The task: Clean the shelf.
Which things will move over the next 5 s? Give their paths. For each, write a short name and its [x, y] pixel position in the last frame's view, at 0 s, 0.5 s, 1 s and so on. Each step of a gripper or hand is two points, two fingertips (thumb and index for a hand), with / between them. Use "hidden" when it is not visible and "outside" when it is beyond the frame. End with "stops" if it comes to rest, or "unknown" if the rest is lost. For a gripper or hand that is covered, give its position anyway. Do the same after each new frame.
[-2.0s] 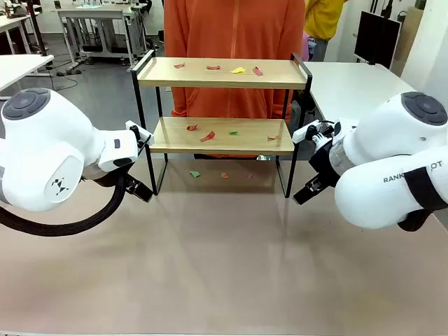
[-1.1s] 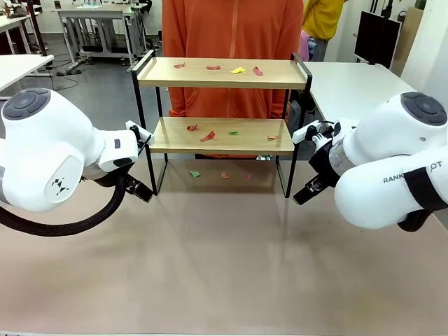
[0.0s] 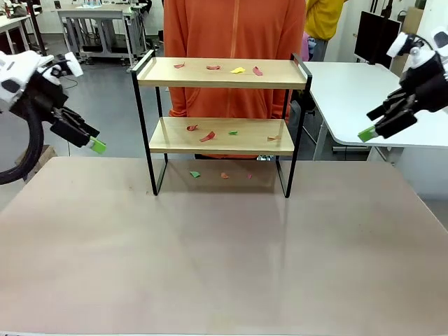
robot's left gripper: [100, 149]/[97, 135] [95, 151]/[95, 136] [97, 147]/[97, 132] [85, 129]/[86, 116] [88, 132]/[92, 116] [87, 134]/[92, 117] [88, 139]/[93, 123] [88, 142]/[95, 126] [75, 133]/[83, 117] [68, 127]/[78, 111] [68, 127]/[78, 111]
robot's right gripper: [370, 120]/[363, 137] [373, 128]/[373, 145] [372, 126]/[372, 144] [389, 108]/[395, 125] [402, 110]/[412, 125] [402, 109]/[413, 124] [396, 116]/[406, 130] [389, 117]/[398, 130] [388, 111]/[396, 125] stops

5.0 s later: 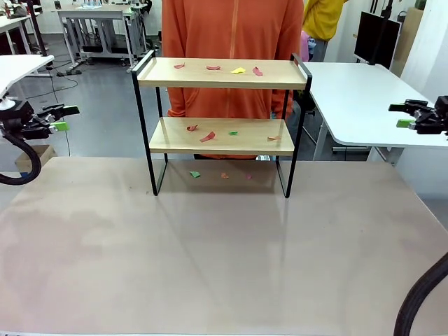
teal microfiber duster: [274, 126] [327, 75] [342, 74] [339, 78] [337, 78] [332, 76] [331, 76] stops
hand on the right: outside [333, 73]/[332, 97] [347, 70]/[345, 99] [344, 75]/[341, 104] [342, 75]/[340, 104] [337, 73]/[337, 102] [336, 73]/[335, 102] [336, 74]/[334, 103] [335, 75]/[334, 104] stops
robot's right gripper: [389, 109]/[398, 123] [389, 109]/[398, 123] [389, 109]/[398, 123] [389, 109]/[398, 123] [392, 108]/[402, 120] [416, 75]/[428, 84] [439, 45]/[438, 52] [438, 48]/[435, 54] [436, 29]/[424, 34] [427, 40]/[399, 43] [407, 77]/[376, 79]

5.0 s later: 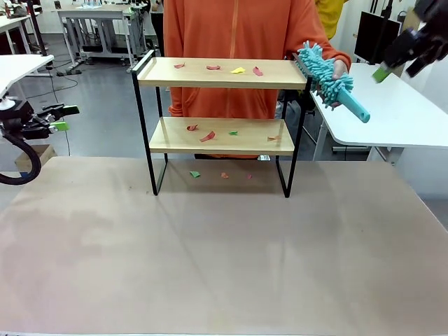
teal microfiber duster: [330, 79] [330, 80] [330, 80] [329, 81] [328, 81] [328, 81] [328, 81] [328, 81] [331, 84] [333, 88] [334, 88]
hand on the right: [335, 78]/[333, 106] [334, 78]/[333, 106] [334, 78]/[333, 106] [333, 78]/[332, 106] [332, 79]/[330, 106] [332, 79]/[329, 106] [331, 79]/[329, 107] [332, 78]/[330, 105] [339, 72]/[335, 94] outside outside
robot's right gripper: [407, 77]/[376, 79] [410, 72]/[379, 74] [380, 90]/[345, 92] [371, 107]/[335, 109] [362, 119]/[328, 120] [354, 117]/[337, 118] [348, 117]/[345, 117] [352, 114]/[347, 114] [358, 115]/[353, 115] stops

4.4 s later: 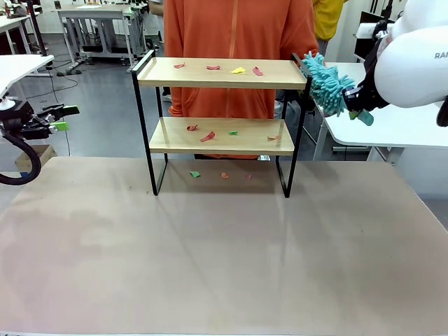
teal microfiber duster: [333, 87] [333, 88] [334, 88] [338, 90] [364, 103] [374, 129] [370, 181] [339, 216] [335, 222] [333, 225] [333, 225]
hand on the left: outside outside outside outside outside outside outside outside outside [229, 100]/[222, 108] [238, 112]/[230, 123]
robot's right gripper: [358, 116]/[353, 116] [358, 116]/[353, 116] [358, 116]/[353, 116] [363, 117]/[358, 117] [419, 114]/[415, 116] outside outside [426, 175]/[430, 180] [418, 181]/[423, 186] stops

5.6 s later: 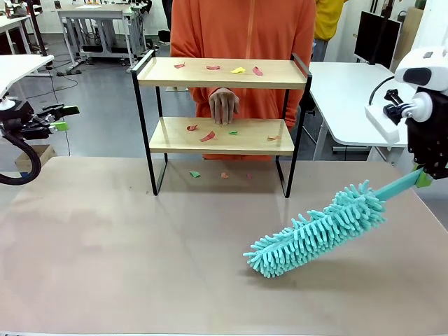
teal microfiber duster: [333, 225] [308, 200] [270, 172] [253, 157] [244, 159] [209, 150] [188, 136] [177, 130] [175, 131] [173, 131] [170, 131]
hand on the left: [237, 113]/[230, 123] [234, 111]/[229, 121] [218, 116]/[213, 118] outside outside outside outside outside outside outside outside
robot's right gripper: [419, 181]/[423, 186] [400, 174]/[402, 179] [348, 178]/[345, 182] [330, 173]/[326, 176] [310, 180]/[305, 183] [243, 179]/[236, 180] [203, 167]/[196, 167] [197, 166]/[190, 166] [188, 167]/[181, 167] [171, 160]/[165, 159] [156, 155]/[150, 154]

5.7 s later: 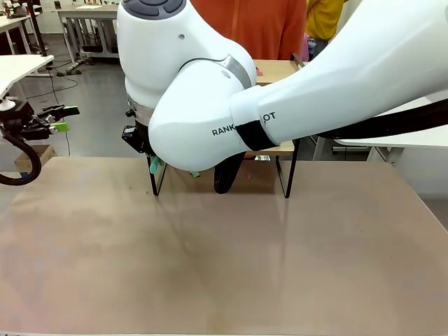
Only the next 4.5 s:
teal microfiber duster: [165, 130] [166, 130] [176, 128] [196, 126] [218, 124] [250, 124] [276, 123] [283, 122] [283, 123] [267, 116]
robot's right gripper: [160, 161]/[154, 160] [160, 162]/[155, 161] [173, 159]/[167, 157] [194, 155]/[189, 154] [222, 154]/[217, 153] [255, 156]/[249, 155] [287, 154]/[281, 154] [296, 149]/[290, 150] [296, 151]/[291, 152] [289, 139]/[283, 139]

